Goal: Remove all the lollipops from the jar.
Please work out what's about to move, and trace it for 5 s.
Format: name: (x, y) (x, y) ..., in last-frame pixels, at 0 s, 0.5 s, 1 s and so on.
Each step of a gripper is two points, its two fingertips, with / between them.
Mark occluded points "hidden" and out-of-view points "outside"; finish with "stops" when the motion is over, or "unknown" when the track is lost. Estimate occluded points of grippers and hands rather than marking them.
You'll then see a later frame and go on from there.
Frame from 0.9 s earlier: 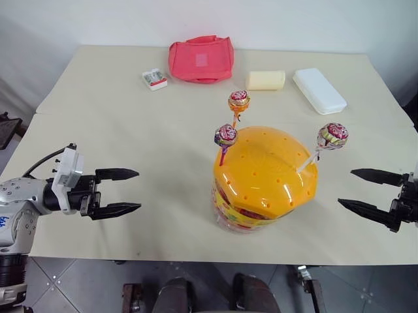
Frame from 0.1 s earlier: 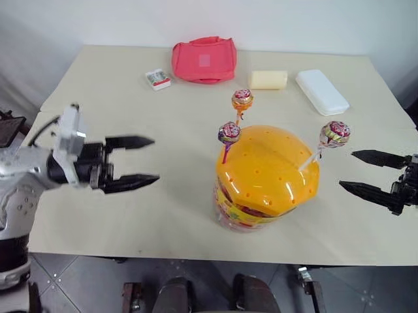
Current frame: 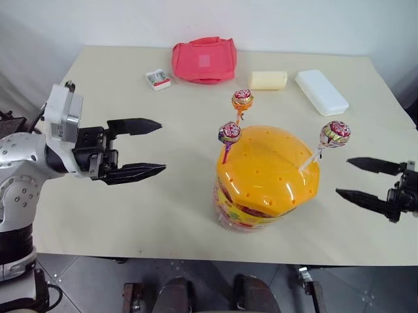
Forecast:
purple lollipop: (227, 140) (227, 140) (227, 140) (213, 103) (164, 106) (134, 135) (120, 154) hidden hidden (120, 154) (120, 154)
orange lollipop: (240, 108) (240, 108) (240, 108) (240, 108) (240, 108) (240, 108) (240, 108) (240, 108) (240, 108) (240, 62) (173, 59)
left gripper: (162, 126)/(166, 167) (219, 138)/(207, 188) (224, 141)/(221, 165) (215, 111)/(217, 120) (162, 111)/(164, 114) (133, 136)/(134, 139) (143, 140)/(144, 149) (216, 111)/(216, 138) (252, 103)/(250, 123) (249, 58)/(250, 67) (178, 55)/(181, 60)
right gripper: (347, 160)/(336, 190) (353, 155)/(342, 192) (360, 149)/(342, 186) (364, 144)/(346, 185) (365, 139)/(347, 180) (362, 139)/(345, 178) (362, 140)/(346, 179) (372, 139)/(352, 178) (381, 142)/(355, 180) (382, 140)/(356, 177) (373, 136)/(349, 172)

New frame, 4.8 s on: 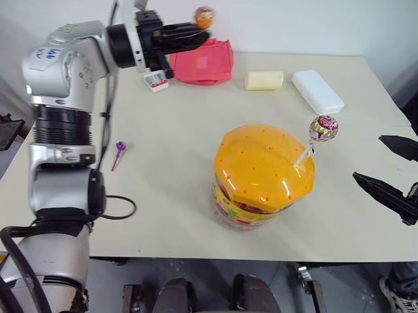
orange lollipop: (203, 33) (129, 99) (54, 166) hidden hidden hidden hidden hidden hidden hidden hidden
lollipop with white stick: (325, 141) (325, 141) (325, 141) (327, 138) (329, 134) (332, 130) (364, 98) (404, 112) (392, 186) (384, 193) (378, 199)
candy jar with orange lid: (265, 177) (265, 177) (265, 177) (266, 176) (268, 175) (269, 175) (274, 173) stops
left gripper: (208, 29)/(210, 35) (135, 93)/(136, 98) (61, 157)/(63, 161) (95, 151)/(94, 165) (131, 144)/(128, 169) (167, 136)/(162, 173) (166, 127)/(161, 167) (168, 117)/(162, 158) (170, 114)/(166, 154) (170, 125)/(170, 157) (168, 141)/(174, 165)
right gripper: (379, 138)/(353, 173) (365, 134)/(343, 169) (352, 130)/(333, 165) (336, 129)/(320, 159) (316, 127)/(304, 152) (295, 125)/(287, 144) (326, 100)/(323, 105) (375, 112)/(375, 118) (377, 190)/(376, 200) (357, 192)/(345, 209) (325, 199)/(307, 224)

